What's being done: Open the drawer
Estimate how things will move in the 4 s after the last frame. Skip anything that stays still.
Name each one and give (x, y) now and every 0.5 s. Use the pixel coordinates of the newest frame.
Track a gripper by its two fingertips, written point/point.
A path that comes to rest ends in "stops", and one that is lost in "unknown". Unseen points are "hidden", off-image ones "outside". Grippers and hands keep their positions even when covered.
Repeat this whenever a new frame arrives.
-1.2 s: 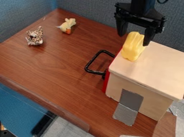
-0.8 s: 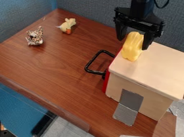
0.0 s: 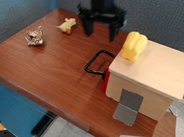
wooden drawer with red front and black handle: (132, 75) (132, 75) (135, 77) (137, 78) (137, 78) (137, 78) (130, 74) (115, 67) (111, 65)
black robot gripper: (89, 36)/(112, 41) (76, 52)/(96, 56) (70, 62)/(89, 65) (76, 61)/(95, 63) (84, 64)/(102, 65) (91, 70)/(100, 71) (87, 67)/(91, 68) (74, 60)/(78, 60) (70, 58)/(74, 58)

